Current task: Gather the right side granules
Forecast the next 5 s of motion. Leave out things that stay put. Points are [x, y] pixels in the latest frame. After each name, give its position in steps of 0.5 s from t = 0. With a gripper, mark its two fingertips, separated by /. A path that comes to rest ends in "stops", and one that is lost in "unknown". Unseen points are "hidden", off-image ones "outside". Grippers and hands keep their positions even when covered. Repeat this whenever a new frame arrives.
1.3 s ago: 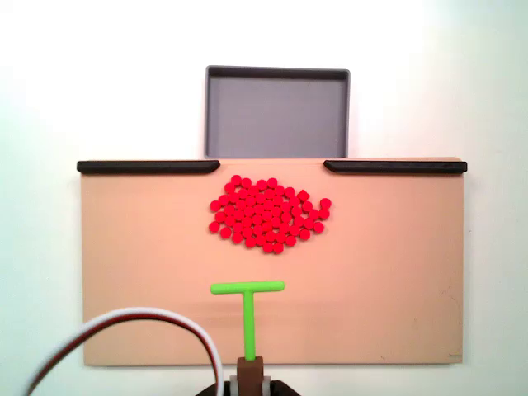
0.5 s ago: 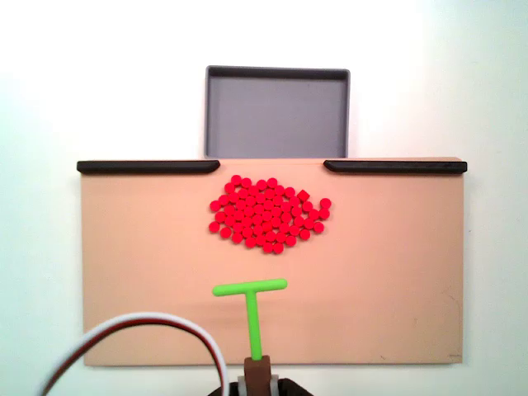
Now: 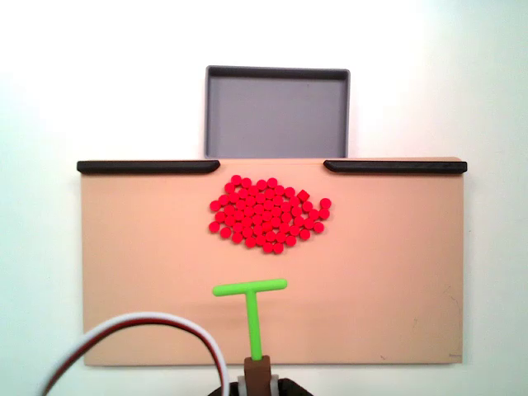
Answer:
green T-shaped pusher with brown handle: [254, 333] [253, 334] [251, 335] [250, 336] [285, 342] [320, 348] [349, 330] [377, 307] [404, 283] [399, 244] [386, 244]
black robot gripper: [241, 379]/[276, 378] [243, 381]/[278, 377] [246, 383]/[280, 377] [248, 385]/[283, 376] [299, 390]/[326, 372] [350, 394]/[370, 368] [382, 373]/[399, 344] [410, 345]/[424, 315] [438, 316]/[450, 286] [434, 275]/[444, 247] [421, 271]/[429, 243]

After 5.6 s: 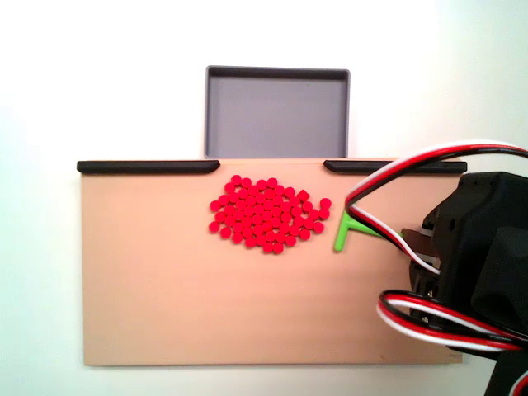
green T-shaped pusher with brown handle: [380, 232] [371, 229] [364, 227] [355, 225] [349, 224] [343, 223] [343, 223] [356, 231] [354, 246] [300, 280] [264, 292]
black robot gripper: [415, 259]/[423, 231] [405, 255]/[413, 227] [397, 252]/[404, 224] [388, 249]/[395, 221] [382, 247]/[390, 219] [376, 245]/[383, 217] [376, 247]/[384, 219] [386, 263]/[400, 235] [377, 287]/[398, 261] [302, 330]/[332, 317] [252, 334]/[283, 332]

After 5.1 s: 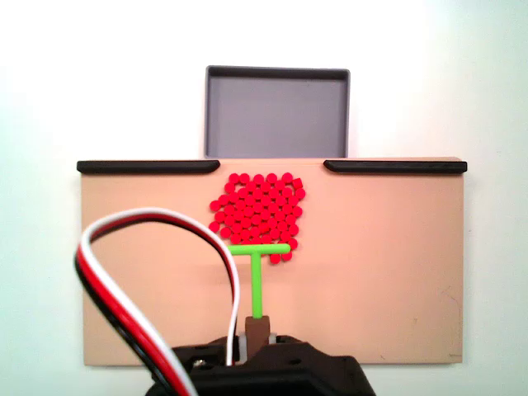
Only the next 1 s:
green T-shaped pusher with brown handle: [257, 295] [258, 298] [262, 312]
black robot gripper: [242, 335]/[273, 335] [243, 339]/[274, 339] [243, 352]/[275, 355]

